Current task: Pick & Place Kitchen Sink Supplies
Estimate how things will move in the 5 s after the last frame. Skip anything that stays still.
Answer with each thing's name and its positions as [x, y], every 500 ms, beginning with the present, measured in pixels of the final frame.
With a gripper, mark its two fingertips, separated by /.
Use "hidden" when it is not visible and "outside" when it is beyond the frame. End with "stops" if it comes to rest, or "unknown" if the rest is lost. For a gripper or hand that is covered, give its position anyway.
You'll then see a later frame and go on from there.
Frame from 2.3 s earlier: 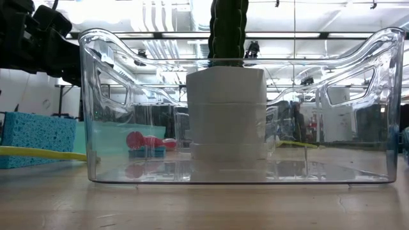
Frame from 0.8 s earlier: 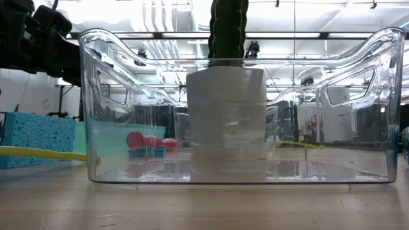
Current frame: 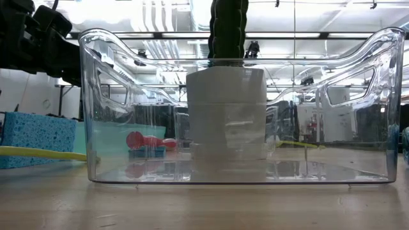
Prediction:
blue dish soap bottle: hidden hidden hidden hidden hidden hidden [387, 3] [299, 9] [245, 15] [235, 24] [223, 34]
robot's right gripper: outside outside outside outside outside outside outside outside outside outside outside/[236, 2]

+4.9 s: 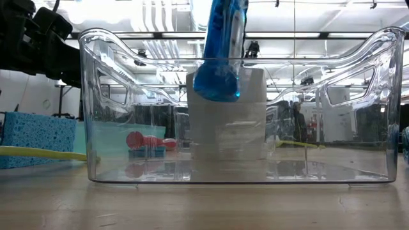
blue dish soap bottle: [224, 29] [222, 57] [221, 70] [220, 81] [219, 86] [219, 88] stops
robot's right gripper: outside [222, 12]/[228, 24] [220, 24]/[226, 36] [217, 34]/[223, 47] [217, 26]/[225, 44] outside/[243, 1] outside outside outside outside outside

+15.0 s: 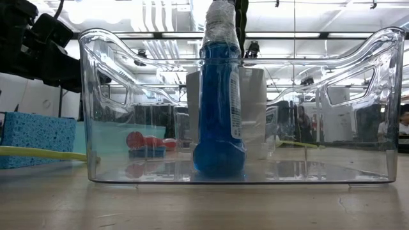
blue dish soap bottle: hidden hidden [271, 3] [272, 18] [279, 48] [289, 76] [291, 89] [284, 90] stops
robot's right gripper: outside outside outside outside [269, 3]/[266, 17] [281, 40]/[276, 50] [267, 41]/[264, 52] [272, 42]/[268, 55] [276, 17]/[270, 39] outside outside

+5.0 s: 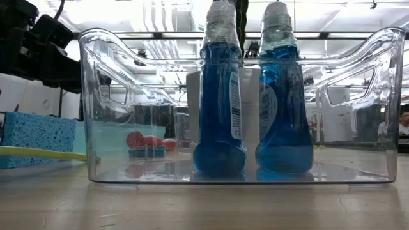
robot's left gripper: [108, 85]/[99, 80] [108, 85]/[99, 80] [108, 85]/[99, 80] [108, 85]/[99, 80] [108, 85]/[99, 80] [108, 85]/[99, 80] [108, 85]/[99, 80] [108, 85]/[99, 80] [109, 82]/[101, 74] [116, 26]/[109, 2] outside

